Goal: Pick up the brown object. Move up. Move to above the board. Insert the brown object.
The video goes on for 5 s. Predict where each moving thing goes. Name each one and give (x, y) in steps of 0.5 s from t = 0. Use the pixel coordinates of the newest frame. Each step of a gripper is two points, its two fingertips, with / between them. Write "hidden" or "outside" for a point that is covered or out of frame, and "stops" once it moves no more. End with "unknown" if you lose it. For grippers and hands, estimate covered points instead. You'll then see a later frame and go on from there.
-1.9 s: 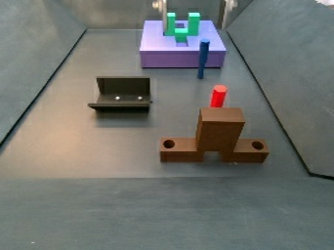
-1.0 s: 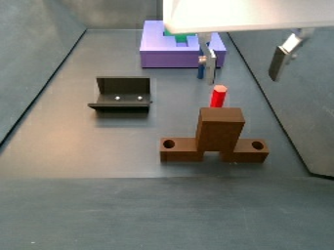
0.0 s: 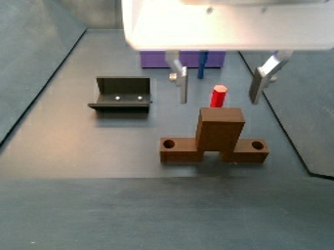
brown T-shaped block with two holes: (216, 137) (216, 137) (216, 137) (216, 137) (220, 137) (223, 137) (225, 136) (227, 134) (229, 132) (234, 119) (253, 64)
gripper: (185, 97)/(249, 99) (185, 104)/(247, 105) (191, 109)/(249, 111) (197, 114)/(253, 116) (198, 126)/(251, 128) (199, 131)/(251, 133) (212, 130)/(236, 131) (214, 131)/(238, 131) (217, 126)/(240, 127) (218, 116)/(243, 117) (236, 57)/(267, 59)

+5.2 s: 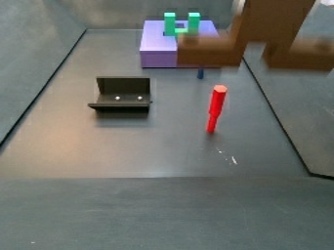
brown T-shaped block with two holes: (264, 32) (256, 3) hidden hidden hidden hidden hidden hidden (187, 2) (183, 3) (180, 4)
gripper: (251, 6)/(289, 7) outside outside outside outside outside outside outside outside outside outside

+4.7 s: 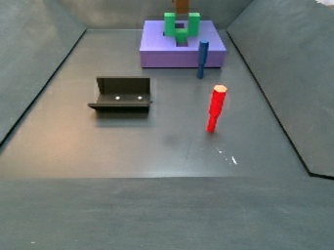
brown T-shaped block with two holes: (181, 3) (180, 5) (180, 6) (181, 10) (183, 15) (184, 18) (181, 21) (181, 24) (181, 26) stops
gripper: outside outside outside outside outside outside/(181, 2) (176, 1)/(176, 5) (177, 5)/(177, 9) (178, 9)/(178, 13) (176, 10)/(177, 14) (176, 14)/(177, 19)

